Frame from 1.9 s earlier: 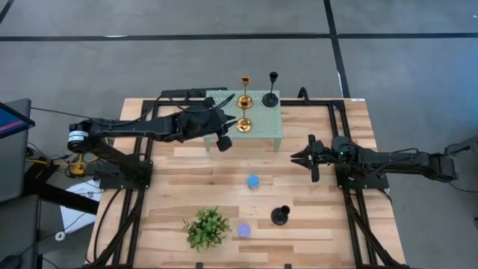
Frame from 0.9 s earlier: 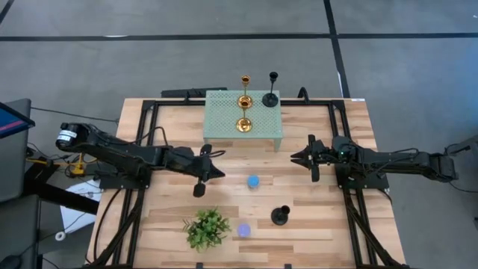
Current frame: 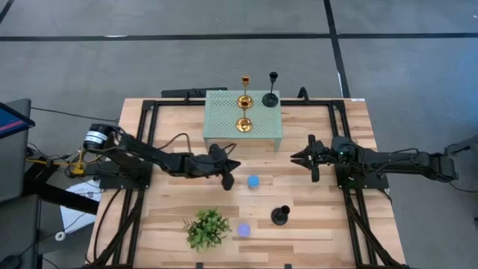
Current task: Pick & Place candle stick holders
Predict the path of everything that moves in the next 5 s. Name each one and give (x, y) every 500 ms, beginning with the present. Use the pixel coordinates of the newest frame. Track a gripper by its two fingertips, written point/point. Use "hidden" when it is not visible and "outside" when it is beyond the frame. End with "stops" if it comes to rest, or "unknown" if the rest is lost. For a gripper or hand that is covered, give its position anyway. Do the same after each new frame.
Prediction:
robot's left gripper: (241, 163)/(241, 163) (240, 165)/(240, 165) (252, 179)/(252, 179) (250, 178)/(251, 179) (248, 175)/(250, 178) (246, 169)/(248, 173) (247, 168)/(250, 172) (247, 172)/(251, 178) stops

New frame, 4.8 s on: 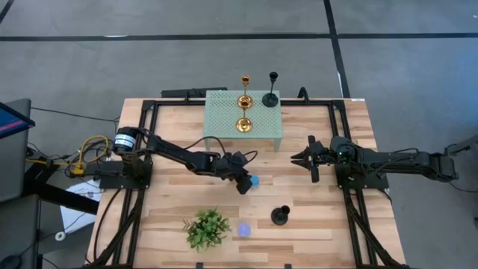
robot's left gripper: (248, 173)/(251, 177) (248, 173)/(251, 177) (249, 174)/(251, 177) (249, 176)/(250, 178) (249, 177)/(250, 177) (243, 169)/(243, 169) (239, 174)/(239, 174) (241, 178)/(242, 181) (242, 178)/(244, 181) stops

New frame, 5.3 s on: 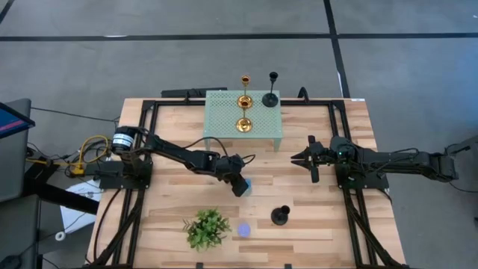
blue candle in glass holder: (246, 187) (240, 173) (230, 145) (219, 117) hidden hidden hidden (221, 101) stops
robot's left gripper: (244, 180)/(244, 180) (237, 165)/(237, 165) (227, 138)/(227, 138) (213, 107)/(213, 107) (216, 97)/(216, 97) (217, 96)/(217, 96) (216, 94)/(218, 95) (218, 93)/(220, 94) (226, 114)/(226, 114) (225, 146)/(225, 146) (225, 171)/(225, 172)

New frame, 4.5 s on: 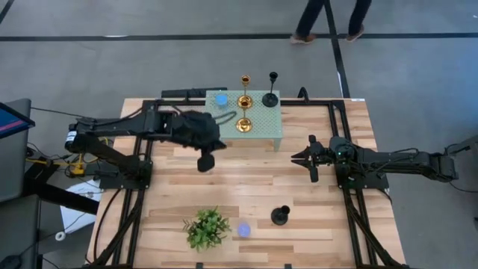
robot's left gripper: (225, 146)/(225, 146) (225, 171)/(225, 172) (225, 177)/(225, 177) (234, 189)/(234, 189) (241, 207)/(241, 207) (243, 209)/(243, 209) (234, 185)/(234, 185) (210, 165)/(210, 165) stops
robot's right gripper: (291, 160)/(291, 157) (291, 160)/(291, 157) (291, 160)/(291, 157) (291, 160)/(291, 157) (291, 160)/(291, 157) (291, 160)/(291, 157) (294, 179)/(294, 179) (296, 184)/(296, 183) (297, 192)/(297, 192) (295, 200)/(292, 193) (284, 211)/(282, 204)

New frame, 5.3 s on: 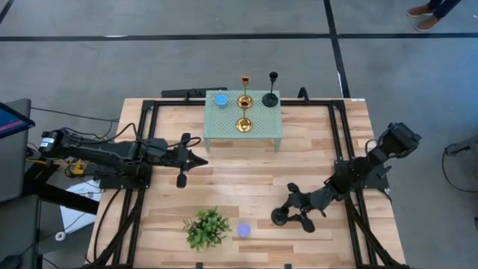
black candlestick holder: (280, 215) (280, 215) (280, 214) (279, 204) (278, 182) (271, 151) (268, 129) (266, 118) stops
robot's right gripper: (282, 220)/(279, 210) (279, 220)/(277, 213) (278, 215)/(278, 215) (277, 205)/(277, 205) (276, 183)/(276, 183) (269, 153)/(269, 153) (266, 127)/(266, 127) (263, 119)/(263, 119) (265, 119)/(265, 116) (275, 121)/(276, 116) (288, 136)/(288, 131)

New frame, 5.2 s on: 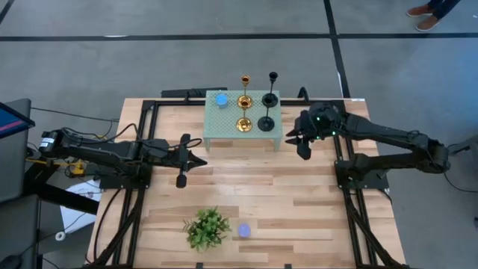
robot's left gripper: (207, 163)/(207, 163) (207, 163)/(207, 163) (207, 163)/(207, 164) (207, 163)/(207, 163) (208, 163)/(207, 163) (214, 172)/(213, 172) (227, 191)/(227, 191) (235, 200)/(235, 200) (238, 200)/(238, 201) (215, 172)/(215, 173) (203, 171)/(203, 171)
robot's right gripper: (286, 141)/(286, 136) (282, 153)/(282, 148) (282, 155)/(282, 150) (282, 157)/(282, 152) (282, 157)/(282, 152) (282, 156)/(282, 152) (281, 156)/(282, 151) (281, 156)/(282, 151) (281, 156)/(281, 152) (278, 172)/(278, 170) (261, 186)/(261, 186)

